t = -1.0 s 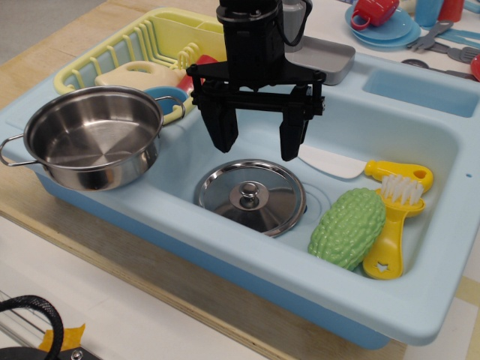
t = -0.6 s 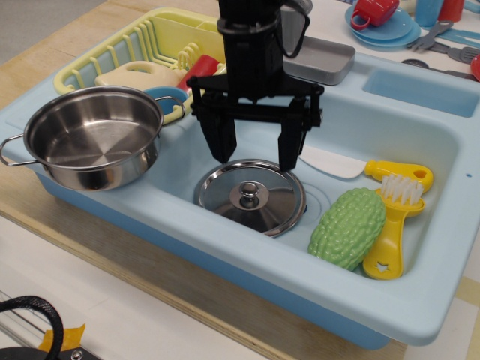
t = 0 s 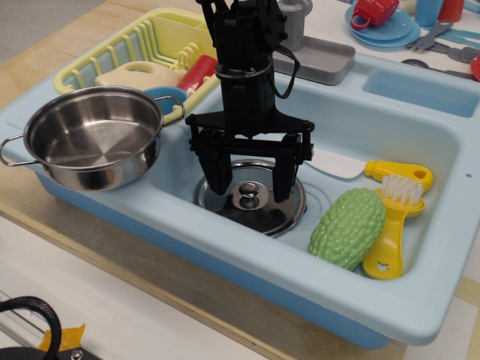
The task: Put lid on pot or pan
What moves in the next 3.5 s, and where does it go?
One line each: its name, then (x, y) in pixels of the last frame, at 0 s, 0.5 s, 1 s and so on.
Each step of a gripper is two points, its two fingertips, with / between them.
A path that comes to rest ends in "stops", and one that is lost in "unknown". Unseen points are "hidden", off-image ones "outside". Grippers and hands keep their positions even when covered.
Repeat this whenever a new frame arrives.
steel pot lid: (250, 199) (251, 200) (255, 192) (264, 169) (264, 124) (226, 86) (141, 84) (98, 101)
black robot gripper: (221, 194)/(280, 202) (229, 197)/(271, 203) (244, 186)/(265, 189) (252, 160)/(274, 163) (252, 115)/(277, 118) (215, 74)/(242, 77) (130, 71)/(156, 73) (87, 89)/(113, 88)

